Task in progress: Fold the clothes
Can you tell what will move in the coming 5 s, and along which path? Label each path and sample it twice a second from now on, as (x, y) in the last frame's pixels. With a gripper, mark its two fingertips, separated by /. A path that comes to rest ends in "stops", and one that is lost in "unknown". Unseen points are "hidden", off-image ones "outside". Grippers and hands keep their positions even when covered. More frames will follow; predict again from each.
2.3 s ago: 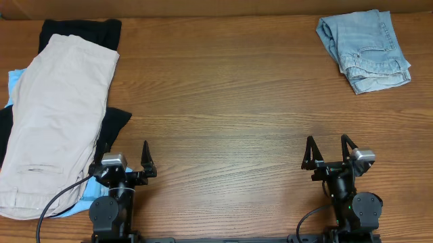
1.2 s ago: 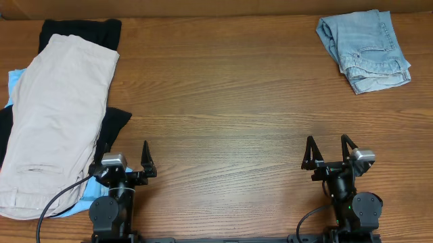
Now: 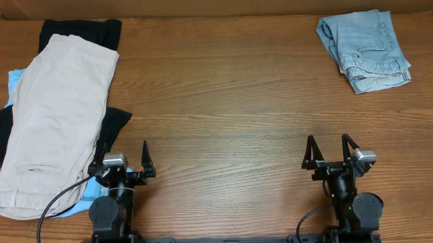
beige shorts: (55, 127) (55, 127) (55, 127) (55, 127) (55, 127) (55, 127) (55, 127) (57, 126) (73, 116) (129, 112) (166, 106)
light blue garment: (62, 148) (62, 148) (62, 148) (62, 148) (62, 148) (62, 148) (62, 148) (64, 147) (74, 141) stops
robot's left gripper: (108, 145)/(144, 142) (103, 141)/(143, 140) (87, 100)/(132, 102) (92, 99)/(129, 101) (82, 120)/(107, 122) (77, 128)/(99, 129) (86, 136)/(99, 136) (98, 136)/(98, 136) (112, 93)/(112, 93) (149, 47)/(149, 47) (262, 64)/(263, 65)
robot's right gripper: (310, 137)/(342, 135) (312, 136)/(346, 131) (315, 91)/(351, 91) (293, 87)/(322, 93) (290, 95)/(317, 103) (290, 97)/(317, 104) (290, 97)/(317, 104) (291, 97)/(317, 104) (290, 98)/(314, 104) (308, 83)/(333, 91) (352, 85)/(378, 101)

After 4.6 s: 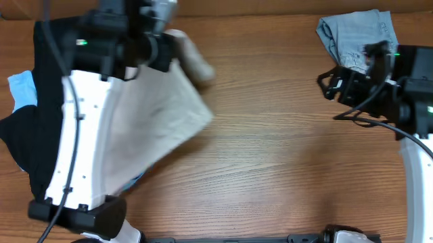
beige shorts: (142, 111) (172, 105) (184, 103) (184, 103) (184, 103) (184, 103) (237, 111) (270, 118) (274, 120) (270, 119) (253, 115)
robot's left gripper: (170, 48)/(171, 48) (273, 71)/(281, 77) (231, 45)/(262, 60) (174, 24)/(211, 34) (172, 24)/(209, 34) (172, 25)/(209, 35) (172, 27)/(208, 37) (188, 25)/(220, 38) (250, 38)/(270, 59) (248, 59)/(268, 78) (193, 63)/(219, 70)
robot's right gripper: (318, 80)/(344, 90) (357, 86)/(383, 104) (341, 88)/(370, 101) (278, 108)/(299, 114) (266, 121)/(282, 125) (270, 127)/(272, 127) (319, 122)/(319, 122) (347, 119)/(362, 132) (341, 112)/(358, 123) (341, 112)/(358, 124) (339, 107)/(356, 118)

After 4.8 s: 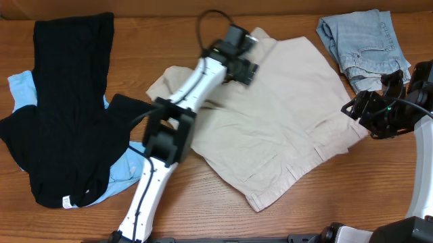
beige shorts: (265, 116) (229, 112) (225, 111) (225, 111) (225, 112) (237, 118) (248, 124) (254, 127) (254, 127) (252, 127) (248, 128)
robot's left gripper: (225, 61)/(249, 73) (158, 76)/(186, 76) (140, 29)/(176, 30) (96, 9)/(147, 12) (111, 31)/(156, 31) (113, 33)/(157, 34) (123, 38)/(163, 41) (175, 49)/(201, 57) (189, 60)/(207, 65) (195, 72)/(196, 72) (166, 85)/(166, 84)
robot's right gripper: (342, 110)/(358, 121) (311, 100)/(328, 109) (274, 123)/(293, 130) (259, 179)/(280, 184) (250, 190)/(266, 194) (280, 185)/(281, 185) (322, 164)/(328, 169) (320, 130)/(347, 150) (321, 125)/(349, 146) (322, 125)/(349, 145) (323, 120)/(350, 140)

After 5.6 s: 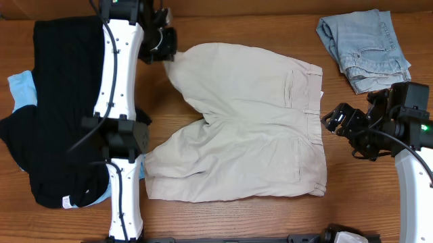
beige shorts: (244, 128) (248, 131) (247, 130) (247, 130) (247, 130) (243, 129) (233, 129) stops
robot's left gripper: (175, 57)/(176, 57) (232, 75)/(234, 75) (195, 55)/(226, 60) (178, 78)/(202, 74) (194, 80)/(199, 79) (178, 51)/(179, 51) (125, 36)/(152, 32) (181, 63)/(201, 63) (166, 75)/(184, 74) (178, 80)/(178, 80) (162, 73)/(162, 73)

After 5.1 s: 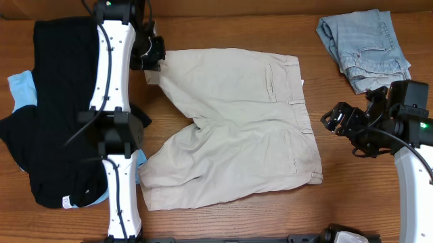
beige shorts: (231, 128) (228, 127) (226, 126) (226, 126) (238, 125) (255, 123) stops
robot's left gripper: (161, 68)/(161, 68) (137, 129)/(153, 128) (122, 65)/(153, 61) (128, 23)/(162, 23) (130, 23)/(166, 24) (118, 12)/(157, 14) (84, 30)/(134, 28) (91, 108)/(138, 104) (148, 144)/(174, 147) (165, 155)/(186, 156) (176, 144)/(177, 144)
robot's right gripper: (322, 119)/(349, 137) (321, 120)/(349, 138) (302, 97)/(331, 106) (267, 111)/(292, 115) (279, 101)/(304, 110) (303, 98)/(328, 112) (353, 60)/(390, 78) (355, 130)/(394, 150) (340, 135)/(374, 160) (341, 133)/(375, 157) (341, 132)/(375, 156)

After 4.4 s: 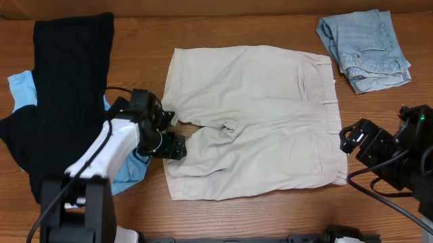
beige shorts: (255, 123) (255, 123) (255, 123) (255, 123) (255, 123) (252, 120) (248, 115) stops
robot's left gripper: (163, 151)/(186, 153) (173, 150)/(180, 151) (169, 129)/(172, 129) (168, 155)/(177, 156) (174, 154)/(174, 154) (156, 99)/(163, 99) (132, 95)/(165, 95) (159, 140)/(185, 136) (165, 168)/(179, 162) (166, 175)/(176, 171) (167, 174)/(173, 172)
robot's right gripper: (341, 133)/(375, 157) (341, 132)/(375, 156) (341, 132)/(375, 156) (341, 132)/(375, 156) (341, 132)/(375, 156) (341, 132)/(375, 156) (343, 142)/(376, 170) (334, 153)/(358, 185) (329, 157)/(352, 189) (322, 161)/(343, 191) (318, 164)/(337, 194)

